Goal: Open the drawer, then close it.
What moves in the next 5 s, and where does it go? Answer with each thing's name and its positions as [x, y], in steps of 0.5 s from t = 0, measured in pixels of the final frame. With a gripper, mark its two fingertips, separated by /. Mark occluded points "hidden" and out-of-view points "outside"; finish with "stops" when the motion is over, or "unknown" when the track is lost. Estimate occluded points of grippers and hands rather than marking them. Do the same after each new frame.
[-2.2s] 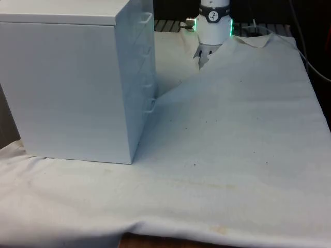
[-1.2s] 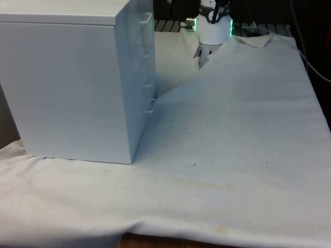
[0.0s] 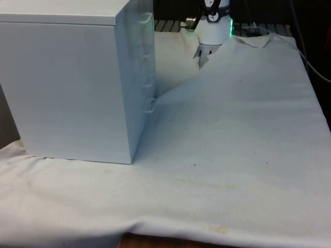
white metal drawer: [96, 23] [96, 23] [96, 23] [103, 24] [112, 24] [122, 25] [135, 26] [148, 28] [161, 30] [167, 30] [170, 30]
black robot gripper: [154, 12]/[194, 29] [149, 15]/[184, 34] [145, 20]/[174, 39] [153, 23]/[166, 33] [161, 24]/[165, 30] [172, 23]/[176, 29] [183, 25]/[188, 31] [196, 30]/[200, 36] [209, 35]/[213, 41] [215, 34]/[218, 40] [218, 33]/[222, 40]

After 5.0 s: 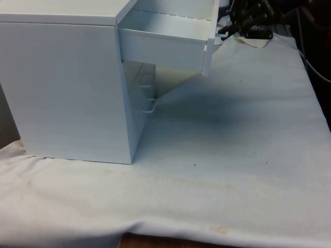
white metal drawer: [170, 30] [167, 29] [167, 36] [167, 41] [167, 41] [167, 41] [167, 41] [167, 41] [167, 41] [167, 41] [165, 39]
black robot gripper: [218, 33]/[222, 40] [214, 22]/[232, 48] [231, 20]/[252, 52] [246, 19]/[268, 55] [253, 27]/[266, 52] [250, 38]/[254, 47] [241, 43]/[243, 46] [232, 44]/[234, 48] [224, 44]/[226, 48] [219, 42]/[221, 46] [212, 37]/[214, 41]

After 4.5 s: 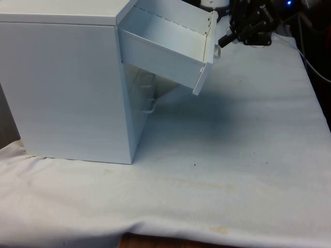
white metal drawer: [167, 41] [165, 39] [160, 34] [150, 27] [136, 25] [119, 24] [104, 24] [97, 23] stops
black robot gripper: [219, 42]/[221, 46] [212, 37]/[214, 41] [204, 29]/[207, 33] [195, 17]/[198, 21] [180, 12]/[183, 16] [161, 10]/[164, 14] [146, 10]/[149, 14] [139, 6]/[141, 10] [148, 0]/[151, 3] outside [168, 7]/[171, 11]

